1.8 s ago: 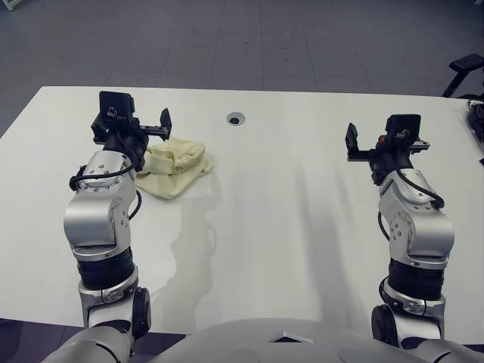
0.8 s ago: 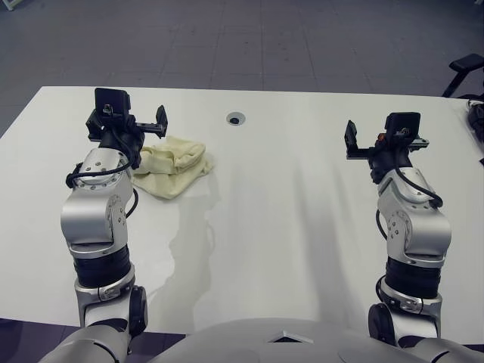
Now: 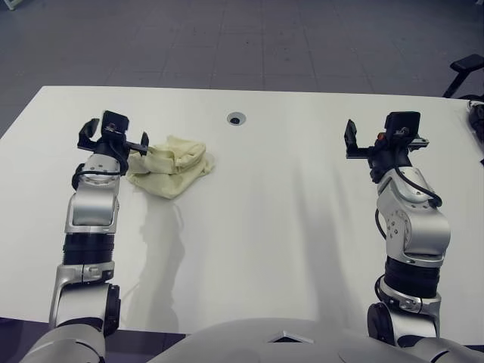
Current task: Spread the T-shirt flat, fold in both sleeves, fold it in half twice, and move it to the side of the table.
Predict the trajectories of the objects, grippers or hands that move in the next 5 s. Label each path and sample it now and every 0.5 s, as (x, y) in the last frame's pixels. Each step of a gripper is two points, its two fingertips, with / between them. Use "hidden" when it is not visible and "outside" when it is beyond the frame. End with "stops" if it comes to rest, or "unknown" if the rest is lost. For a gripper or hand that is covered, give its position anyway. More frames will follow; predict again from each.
pale yellow T-shirt: (171, 167) (208, 185) (239, 199) (241, 197) (243, 196) (244, 195) (243, 195) (245, 186) (254, 140) (255, 84) (250, 83)
left gripper: (98, 119)/(145, 132) (150, 141)/(191, 153) (193, 155)/(228, 169) (199, 141)/(229, 162) (206, 127)/(230, 155) (214, 120)/(232, 153) (228, 144)/(236, 167) (237, 151)/(237, 166) (226, 90)/(226, 99) (217, 41)/(217, 45) outside
right gripper: (350, 119)/(411, 122) (297, 167)/(333, 148) (257, 205)/(273, 169) (270, 196)/(281, 172) (282, 188)/(289, 174) (291, 182)/(294, 177) (284, 186)/(288, 180) (282, 174)/(286, 169) (298, 103)/(300, 98) (311, 46)/(312, 41) outside

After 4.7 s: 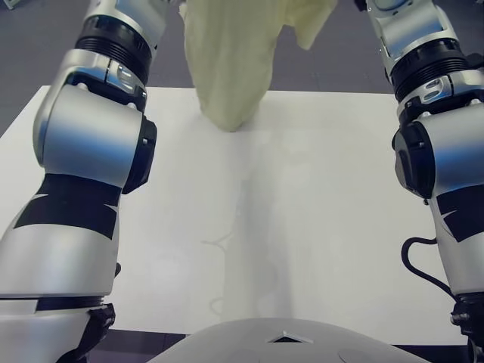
pale yellow T-shirt: (242, 45) (256, 108) (261, 169) (256, 203) (255, 207) (255, 222) (257, 238) (259, 251) (259, 250) (261, 246) (263, 242)
left gripper: outside (226, 135)/(226, 140) (218, 197)/(219, 202) (212, 211)/(211, 233) (187, 167)/(197, 199) (185, 154)/(194, 190) (211, 142)/(220, 176) (231, 135)/(239, 166) (221, 143)/(228, 177) (207, 150)/(218, 184) (192, 147)/(205, 179)
right gripper: outside (310, 154)/(315, 148) (307, 210)/(311, 203) (313, 227)/(315, 209) (309, 197)/(323, 169) (305, 193)/(319, 158) (282, 174)/(296, 142) (263, 161)/(276, 132) (272, 160)/(285, 132) (300, 155)/(314, 126) (326, 153)/(339, 125)

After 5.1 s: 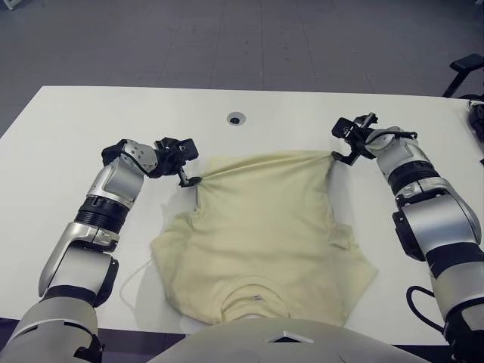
pale yellow T-shirt: (263, 241) (266, 239) (265, 236) (263, 231) (263, 230) (264, 228) (266, 231) stops
left gripper: (189, 147)/(202, 178) (193, 116)/(217, 143) (204, 128)/(229, 153) (205, 141)/(229, 154) (213, 147)/(223, 151) (227, 145)/(231, 148) (246, 167)/(247, 171) (245, 168)/(252, 178) (244, 164)/(253, 172) (248, 164)/(251, 167) (242, 161)/(249, 167)
right gripper: (331, 153)/(344, 125) (304, 148)/(324, 120) (288, 169)/(308, 136) (286, 172)/(307, 137) (287, 170)/(308, 136) (288, 173)/(309, 139) (289, 174)/(310, 141) (290, 177)/(311, 144) (291, 180)/(312, 147) stops

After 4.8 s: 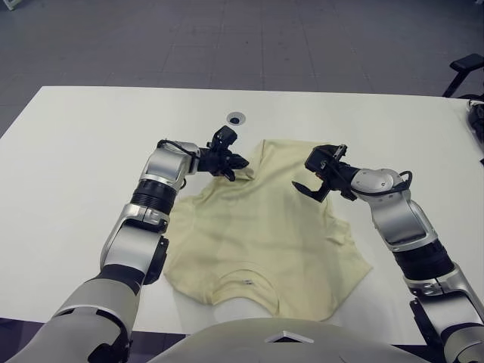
pale yellow T-shirt: (266, 232) (266, 232) (265, 231) (264, 230) (261, 227) (260, 226) (266, 216) (271, 207) (271, 207) (267, 207) (254, 207)
left gripper: (246, 160)/(249, 163) (237, 163)/(250, 173) (239, 153)/(246, 159) (235, 142)/(237, 145) (210, 124)/(214, 130) (179, 88)/(200, 109) (163, 168)/(188, 179) (155, 227)/(180, 230) (173, 211)/(185, 211) (166, 202)/(170, 201) (156, 179)/(162, 178)
right gripper: (292, 181)/(313, 148) (292, 181)/(313, 148) (291, 182)/(312, 149) (290, 183)/(311, 150) (290, 184)/(310, 151) (296, 178)/(315, 146) (306, 165)/(334, 135) (313, 153)/(349, 127) (313, 153)/(349, 127) (315, 152)/(351, 127) (321, 160)/(356, 140)

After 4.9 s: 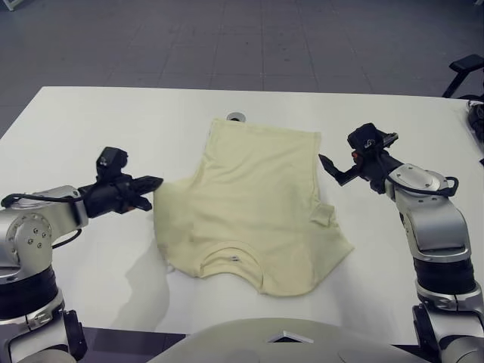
left gripper: (159, 180)/(163, 179) (144, 177)/(157, 173) (136, 180)/(159, 176) (155, 212)/(195, 219) (170, 214)/(190, 218) (186, 214)/(191, 215) (211, 206)/(219, 210) (186, 185)/(208, 187) (126, 159)/(164, 153) (128, 160)/(170, 155) (132, 163)/(174, 158)
right gripper: (318, 154)/(354, 132) (331, 182)/(367, 172) (340, 205)/(375, 208) (336, 216)/(370, 224) (330, 212)/(364, 220) (325, 209)/(358, 218) (323, 207)/(356, 216) (325, 219)/(355, 227) (328, 247)/(348, 250) (336, 247)/(341, 246) (315, 232)/(320, 229)

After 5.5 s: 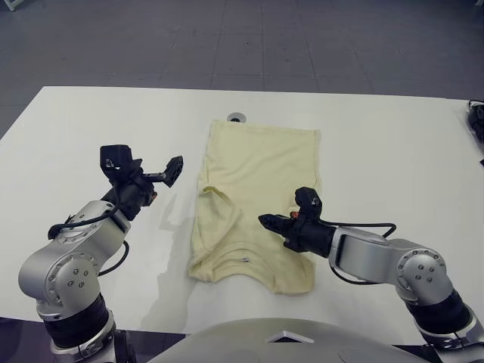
pale yellow T-shirt: (256, 206) (256, 206) (256, 206) (256, 206) (256, 207) (256, 208) (260, 222) (268, 245) (264, 206) (263, 198) (262, 189)
left gripper: (141, 159)/(182, 156) (137, 181)/(177, 182) (141, 198)/(177, 214) (161, 217)/(183, 254) (195, 244)/(198, 279) (204, 260)/(203, 276) (206, 288)/(204, 294) (209, 325)/(208, 329) (206, 194)/(208, 203) (208, 169)/(211, 176) (211, 144)/(215, 150)
right gripper: (258, 218)/(265, 216) (296, 247)/(314, 225) (313, 260)/(331, 223) (321, 273)/(328, 226) (316, 290)/(310, 251) (303, 283)/(298, 264) (321, 301)/(318, 292) (355, 331)/(351, 327) (317, 198)/(321, 190) (310, 178)/(315, 171) (303, 158)/(308, 153)

